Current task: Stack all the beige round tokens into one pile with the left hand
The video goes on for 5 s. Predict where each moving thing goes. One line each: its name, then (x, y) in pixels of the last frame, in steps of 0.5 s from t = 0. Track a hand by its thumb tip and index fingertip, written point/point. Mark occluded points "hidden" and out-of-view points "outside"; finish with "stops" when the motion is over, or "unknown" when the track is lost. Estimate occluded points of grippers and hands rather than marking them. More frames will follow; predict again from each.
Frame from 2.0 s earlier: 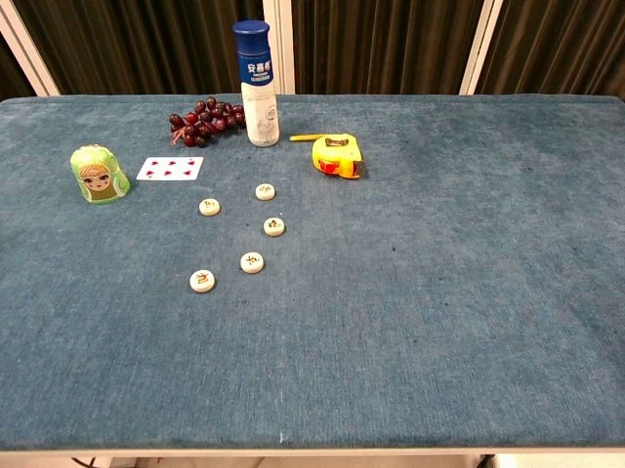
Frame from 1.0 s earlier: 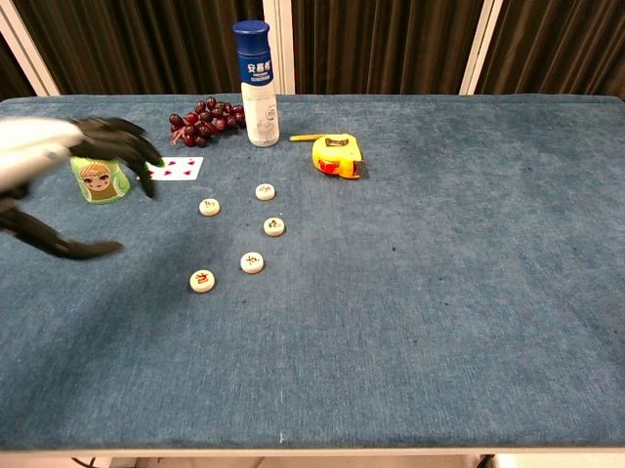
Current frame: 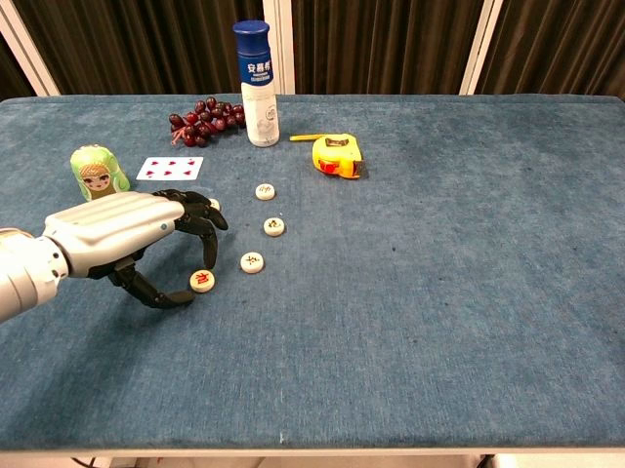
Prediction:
beige round token with red character: (202, 281) (198, 278) (227, 248) (246, 251) (250, 254) stops
white robot hand with black fingers: (191, 297)/(210, 266) (190, 288)/(200, 266) (218, 259)/(228, 235) (237, 261)/(247, 239) (242, 263)/(251, 242) (243, 264)/(249, 244) (241, 266)/(248, 245) (242, 264)/(256, 239) (259, 246)/(276, 218) (281, 222)/(293, 197) (279, 233)/(286, 210)

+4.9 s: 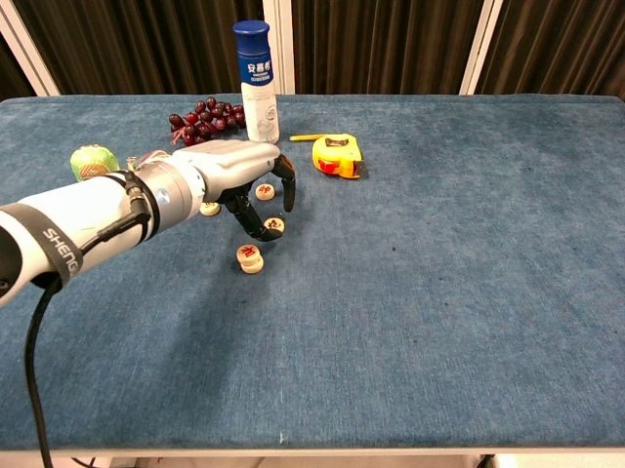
beige round token with black character: (274, 227) (272, 224) (263, 206) (253, 235) (248, 246) stops
white robot hand with black fingers: (280, 233)/(288, 210) (273, 233)/(277, 214) (263, 217)/(268, 196) (252, 247)/(258, 225) (247, 257)/(253, 236) (245, 258)/(251, 237) (243, 260)/(252, 237) (232, 222)/(239, 200) (218, 205)/(222, 185) (209, 215)/(213, 195) (207, 212)/(211, 193)

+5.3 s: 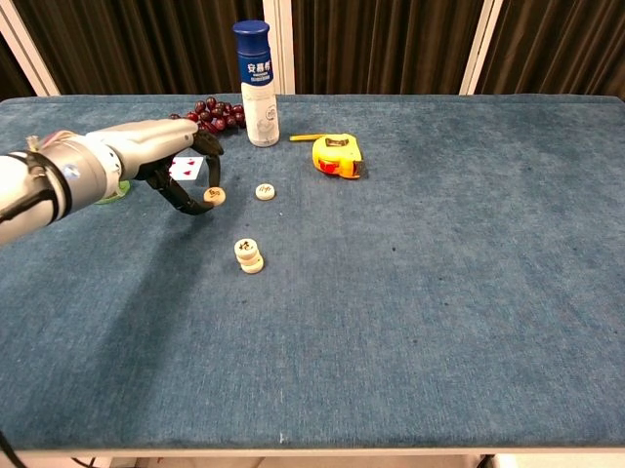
beige round token with black character: (215, 196) (245, 215) (253, 236) (248, 239) (243, 243) stops
white robot hand with black fingers: (211, 205)/(214, 186) (240, 226)/(246, 204) (248, 247)/(254, 225) (244, 250)/(248, 228) (238, 253)/(245, 230) (242, 224)/(252, 198) (250, 183)/(256, 160) (261, 194)/(264, 173) (263, 200)/(265, 181) (264, 196)/(264, 180) (252, 195)/(254, 176)

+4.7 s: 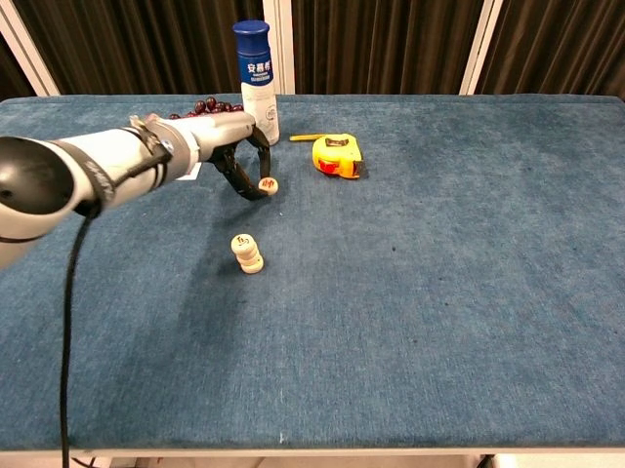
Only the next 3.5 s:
beige round token with red character: (268, 186) (249, 187) (245, 222) (241, 235) (242, 236) stops
white robot hand with black fingers: (266, 193)/(265, 177) (243, 196)/(247, 175) (238, 232)/(243, 210) (235, 245)/(239, 224) (236, 245)/(240, 225) (231, 246)/(241, 225) (157, 189)/(177, 152) outside

